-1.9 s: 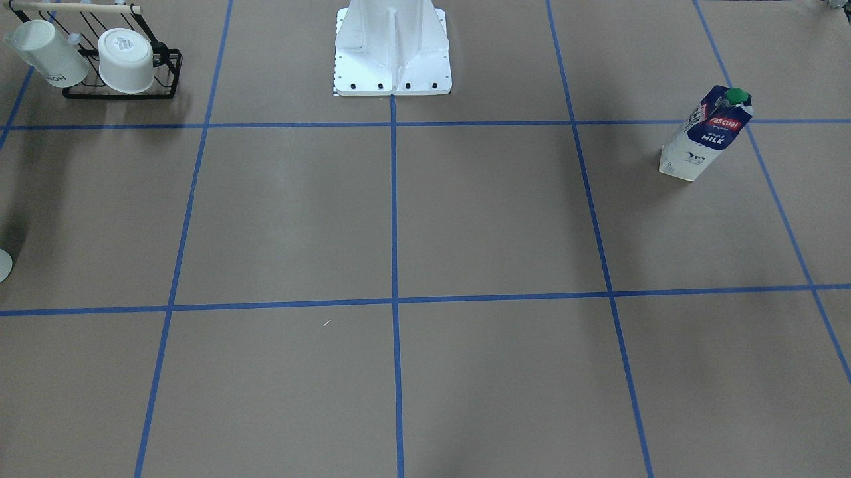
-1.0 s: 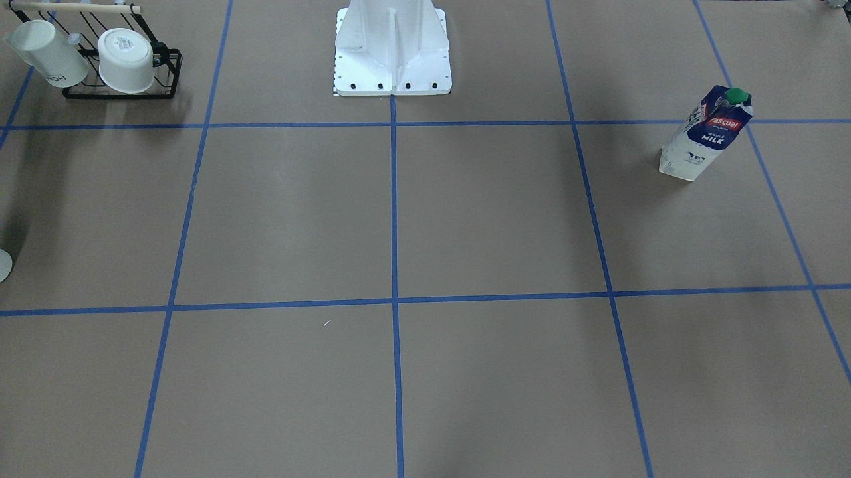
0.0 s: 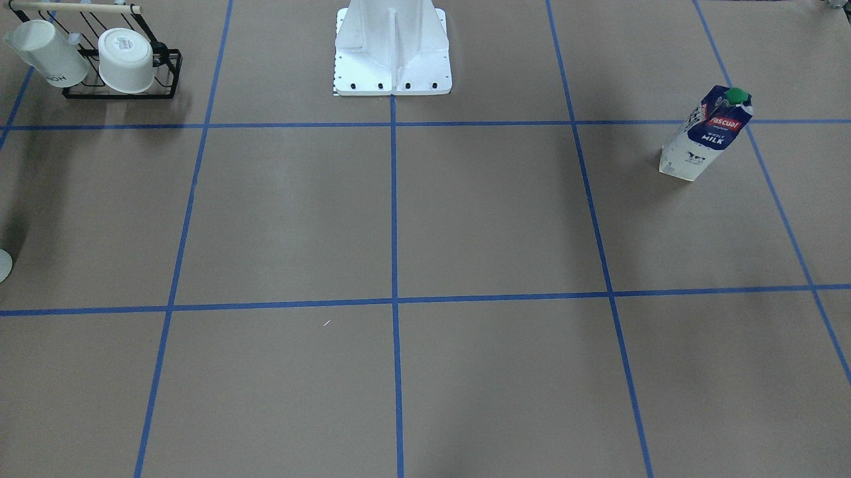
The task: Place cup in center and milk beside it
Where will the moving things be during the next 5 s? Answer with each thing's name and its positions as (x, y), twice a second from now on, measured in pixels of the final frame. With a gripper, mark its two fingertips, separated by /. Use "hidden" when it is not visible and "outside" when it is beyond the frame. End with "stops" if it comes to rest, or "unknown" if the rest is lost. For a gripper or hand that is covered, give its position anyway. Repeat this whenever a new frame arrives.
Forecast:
white cup: (1, 264) (1, 264) (1, 264) (1, 264) (1, 264) (1, 264) (1, 264) (1, 266) (7, 269) (26, 270) (44, 272)

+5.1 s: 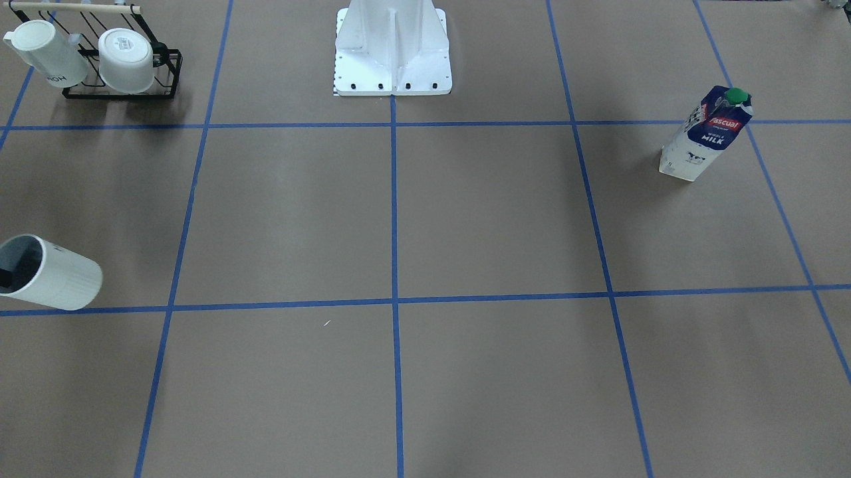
white cup: (48, 272) (243, 264) (339, 264) (367, 268) (371, 275) (375, 282) stops
robot's left gripper: outside outside outside outside outside outside outside (813, 143)/(764, 131) (777, 111)/(726, 100) (769, 106)/(718, 96) (752, 107)/(704, 96)
robot's right gripper: (6, 281)/(4, 282) (232, 265)/(230, 266) (329, 270)/(327, 270) (341, 272)/(339, 272) (347, 281)/(345, 282) (362, 286)/(352, 288) (372, 273)/(321, 284) (288, 254)/(229, 260) (165, 245)/(104, 244) (124, 234)/(62, 233) (117, 233)/(56, 232)

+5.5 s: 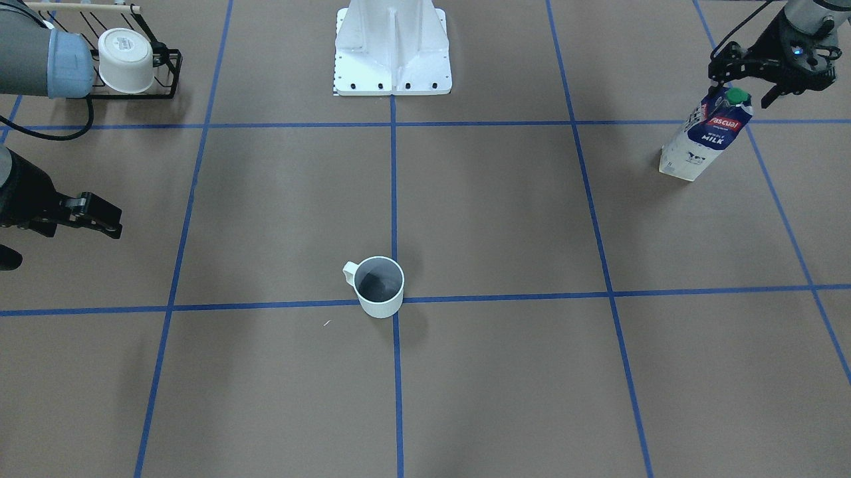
milk carton with green cap: (705, 134) (705, 134) (705, 134) (704, 134) (703, 134) (660, 156) (588, 193) (516, 230) (456, 257) (426, 268) (423, 268)
robot's left gripper: (756, 109)/(707, 99) (756, 112)/(707, 103) (749, 115)/(702, 105) (736, 116)/(699, 107) (733, 110)/(710, 105) (713, 129)/(688, 124) (633, 147)/(605, 145) (541, 205)/(515, 205) (465, 245)/(438, 246) (436, 253)/(409, 254) (451, 250)/(399, 251)

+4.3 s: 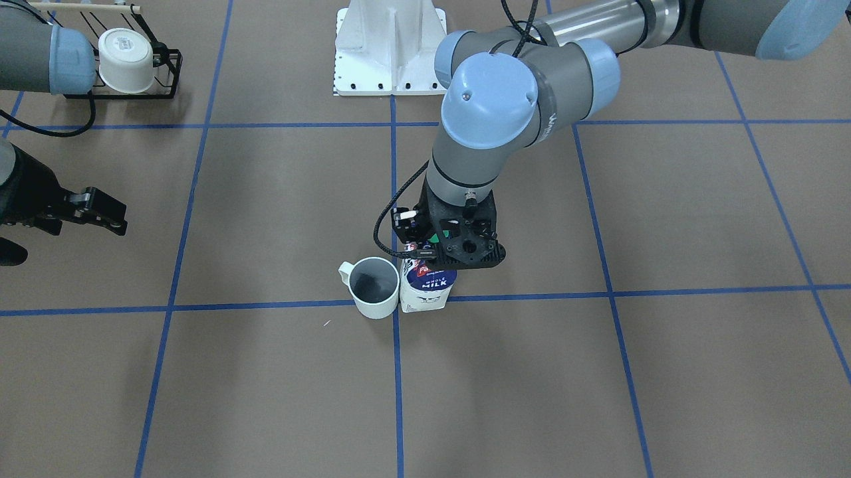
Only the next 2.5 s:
robot's left gripper: (441, 252)/(414, 254) (437, 252)/(407, 253) (481, 247)/(422, 244) (649, 241)/(591, 234) (835, 213)/(777, 203) outside/(843, 192)
robot's right gripper: (123, 230)/(62, 230) (124, 231)/(62, 230) (124, 232)/(64, 231) (112, 243)/(52, 243) outside outside

